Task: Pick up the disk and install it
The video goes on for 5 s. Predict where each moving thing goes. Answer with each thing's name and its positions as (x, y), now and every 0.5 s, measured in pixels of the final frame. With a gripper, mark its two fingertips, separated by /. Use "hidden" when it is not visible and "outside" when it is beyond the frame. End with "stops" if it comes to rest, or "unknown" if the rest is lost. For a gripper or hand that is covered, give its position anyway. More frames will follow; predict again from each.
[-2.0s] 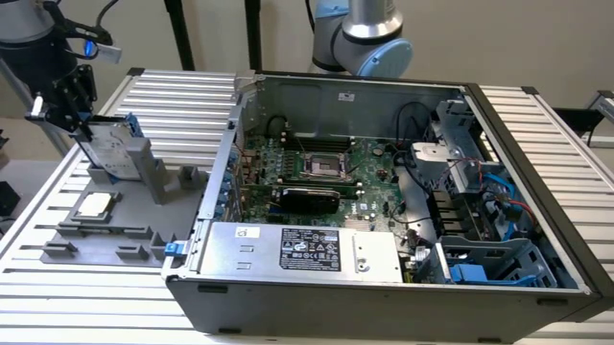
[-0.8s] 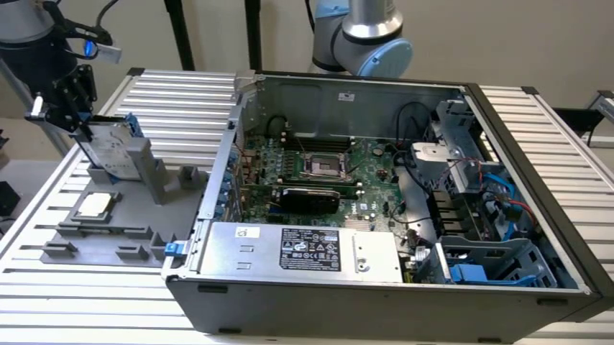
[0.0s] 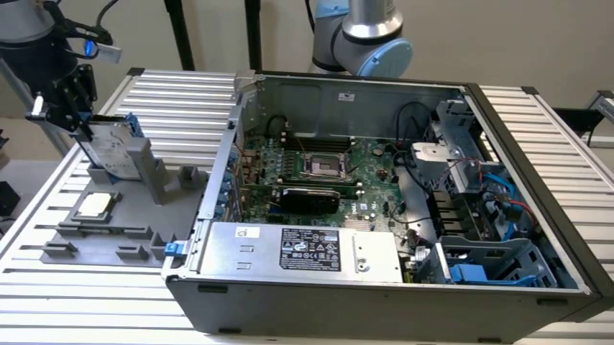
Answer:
hard disk in blue caddy: (118, 150) (116, 147) (114, 143) (113, 139) (111, 135) (107, 125) (104, 113) (102, 102) (105, 88) (110, 75) (120, 62)
gripper: (93, 130)/(87, 140) (93, 130)/(87, 140) (93, 129)/(87, 139) (90, 125)/(84, 134) (85, 114)/(78, 124) (79, 103)/(72, 112) (75, 90)/(68, 100) (74, 77)/(66, 86) (76, 63)/(68, 73) (83, 48)/(75, 58) (91, 33)/(84, 42)

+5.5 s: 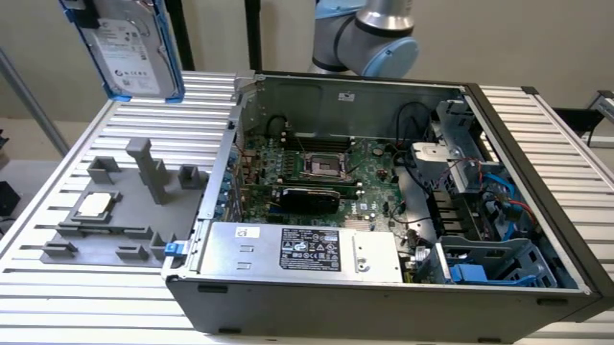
hard disk in blue caddy: (129, 50) (143, 47) (158, 47) (174, 50) (191, 52) (209, 54) (227, 56) (246, 58) (265, 59) (284, 62) (303, 64)
gripper: (101, 18)/(94, 26) (116, 14)/(108, 23) (132, 17)/(125, 26) (148, 20)/(142, 29) (166, 23)/(160, 32) (184, 24)/(179, 34) (204, 26)/(200, 36) (222, 29)/(218, 38) (240, 31)/(238, 41) (259, 33)/(257, 43) (278, 36)/(276, 45)

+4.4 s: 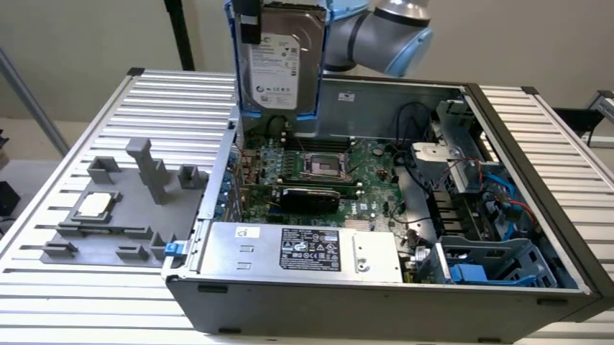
hard disk in blue caddy: (280, 61) (299, 63) (319, 66) (339, 69) (352, 74) (366, 78) (380, 83) (391, 87) (400, 93) (410, 98) (421, 104)
gripper: (255, 33)/(253, 43) (274, 35)/(273, 45) (293, 37)/(292, 47) (311, 41)/(312, 51) (329, 45)/(330, 55) (342, 49)/(343, 59) (353, 53)/(356, 64) (364, 57)/(366, 69) (371, 62)/(374, 74) (379, 67)/(382, 79) (387, 72)/(390, 85)

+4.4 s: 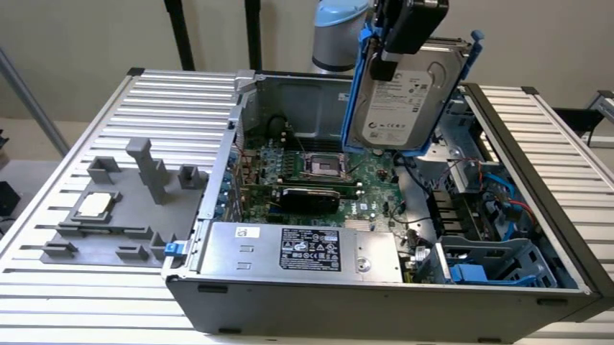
hard disk in blue caddy: (408, 97) (418, 103) (429, 109) (440, 115) (453, 121) (467, 128) (481, 136) (490, 149) (500, 161) (519, 169) (538, 174)
gripper: (377, 66)/(381, 78) (385, 71)/(389, 84) (394, 77)/(398, 90) (408, 82)/(413, 97) (424, 89)/(430, 103) (437, 96)/(444, 111) (449, 105)/(456, 121) (457, 118)/(466, 136) (467, 132)/(477, 151) (489, 139)/(500, 160) (516, 141)/(529, 161)

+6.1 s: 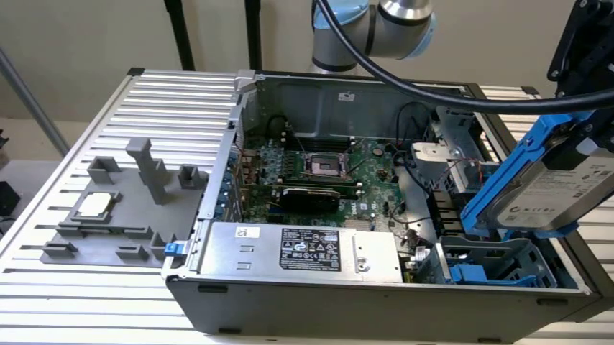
hard disk in blue caddy: (563, 177) (563, 177) (563, 177) (563, 177) (559, 182) (555, 186) (551, 191) (545, 197) (541, 202) (538, 206) (537, 208)
gripper: (543, 143)/(558, 164) (543, 143)/(558, 164) (543, 143)/(558, 164) (543, 143)/(558, 164) (543, 143)/(557, 164) (542, 150)/(556, 171) (534, 158)/(548, 179) (526, 166)/(539, 186) (522, 170)/(535, 191) (519, 174)/(531, 195) (517, 176)/(529, 197)

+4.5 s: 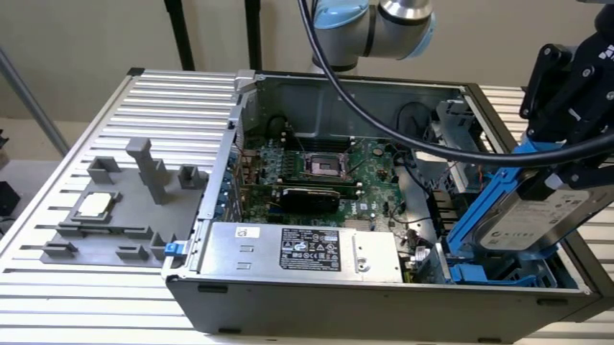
hard disk in blue caddy: (538, 206) (537, 208) (536, 210) (534, 211) (533, 212) (533, 212) (534, 212) (534, 213) (533, 214) stops

